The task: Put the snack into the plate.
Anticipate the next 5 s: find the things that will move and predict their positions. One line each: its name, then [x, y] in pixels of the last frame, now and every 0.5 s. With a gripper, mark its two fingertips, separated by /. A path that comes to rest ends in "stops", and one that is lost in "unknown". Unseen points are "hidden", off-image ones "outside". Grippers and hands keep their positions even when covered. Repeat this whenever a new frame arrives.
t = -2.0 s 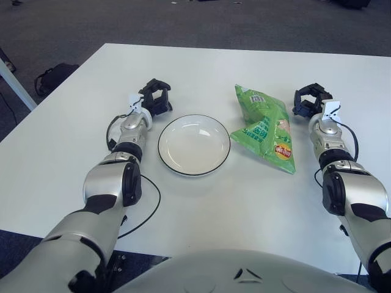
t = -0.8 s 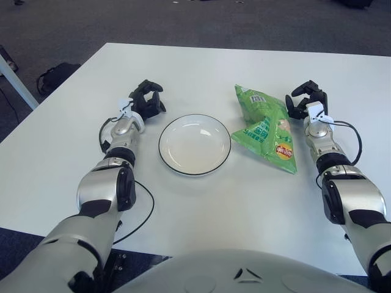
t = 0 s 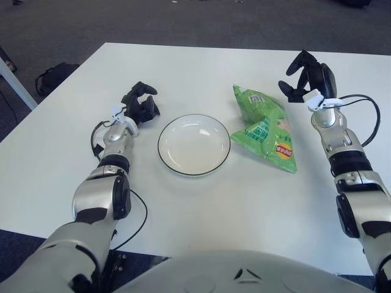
right gripper: [280, 82]/[287, 74] [277, 87]/[285, 72] [279, 94]/[285, 73] [281, 109]/[272, 76] [283, 119]/[263, 80] [285, 125]/[259, 84] [290, 130]/[257, 90] [301, 133]/[258, 93] [302, 132]/[258, 92] [302, 133]/[257, 94] [301, 138]/[252, 101]

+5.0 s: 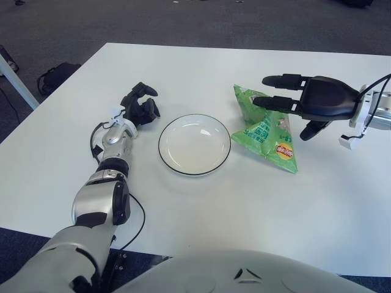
green chips bag: [266, 127] [266, 127] [266, 127] [262, 126] [261, 125] [262, 122] [264, 112] [266, 99] [254, 84] [230, 87] [213, 97]
right gripper: [301, 138]/[252, 101] [299, 139]/[245, 110] [293, 137]/[239, 109] [280, 143]/[231, 115] [275, 145]/[230, 115] [275, 139]/[241, 115] [275, 130]/[248, 107] [274, 118]/[253, 92] [261, 106]/[243, 76] [242, 108]/[218, 81] [227, 115]/[199, 92]

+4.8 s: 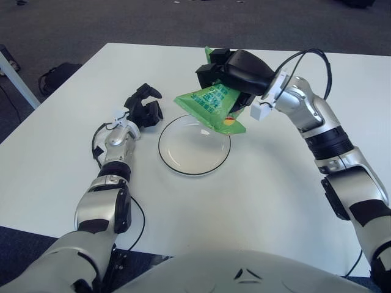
green chips bag: [215, 93] [209, 103] [205, 111] [200, 126] [197, 132] [195, 134] stops
left gripper: [156, 101]/[162, 97] [159, 101]/[165, 98] [163, 102]/[169, 100] [168, 101]/[176, 101] [168, 101]/[175, 101] [168, 101]/[175, 100] [168, 100]/[175, 100] [167, 101]/[174, 100] [164, 101]/[171, 100] [162, 102]/[168, 101] [160, 102]/[166, 100]
right gripper: [230, 112]/[202, 89] [222, 120]/[195, 95] [217, 128]/[192, 101] [214, 141]/[182, 112] [211, 137]/[173, 97] [209, 131]/[171, 81] [224, 120]/[192, 68] [244, 114]/[221, 70] [258, 112]/[248, 80] [273, 110]/[275, 91] [287, 106]/[292, 97]

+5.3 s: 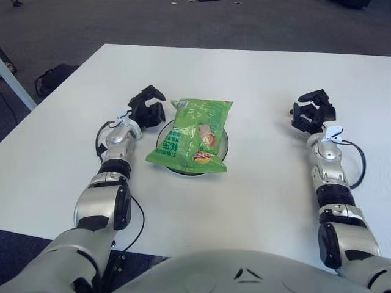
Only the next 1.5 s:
right gripper: [295, 103]/[298, 100] [289, 111]/[290, 108] [290, 110]/[289, 109] [286, 112]/[284, 112]

